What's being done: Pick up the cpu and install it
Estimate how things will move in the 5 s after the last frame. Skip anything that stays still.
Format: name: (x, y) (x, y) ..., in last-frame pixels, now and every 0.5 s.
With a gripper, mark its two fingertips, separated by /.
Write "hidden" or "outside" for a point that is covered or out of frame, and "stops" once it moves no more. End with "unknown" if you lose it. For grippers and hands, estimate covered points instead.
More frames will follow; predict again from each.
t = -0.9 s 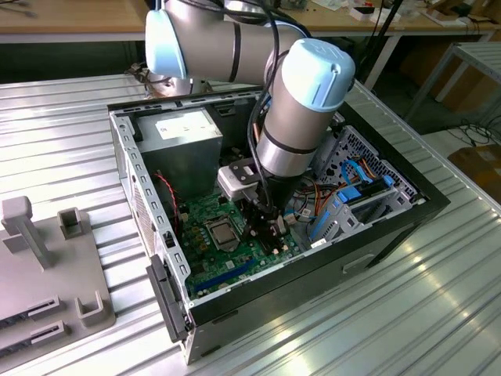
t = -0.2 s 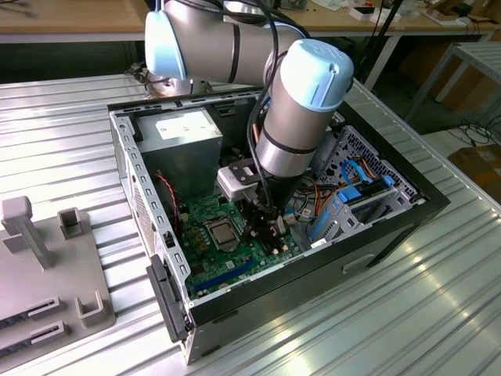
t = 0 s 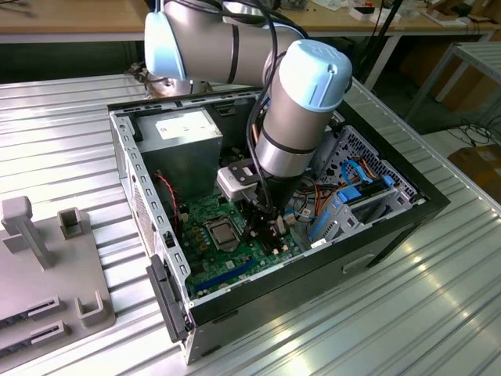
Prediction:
gripper: (249, 240)/(249, 240) (249, 239)/(249, 239) (249, 236)/(249, 236) (248, 234)/(248, 234) (245, 234)/(245, 235) (242, 235)/(242, 235) (238, 236)/(239, 236) (239, 237)/(240, 237) (243, 238)/(243, 238) stops

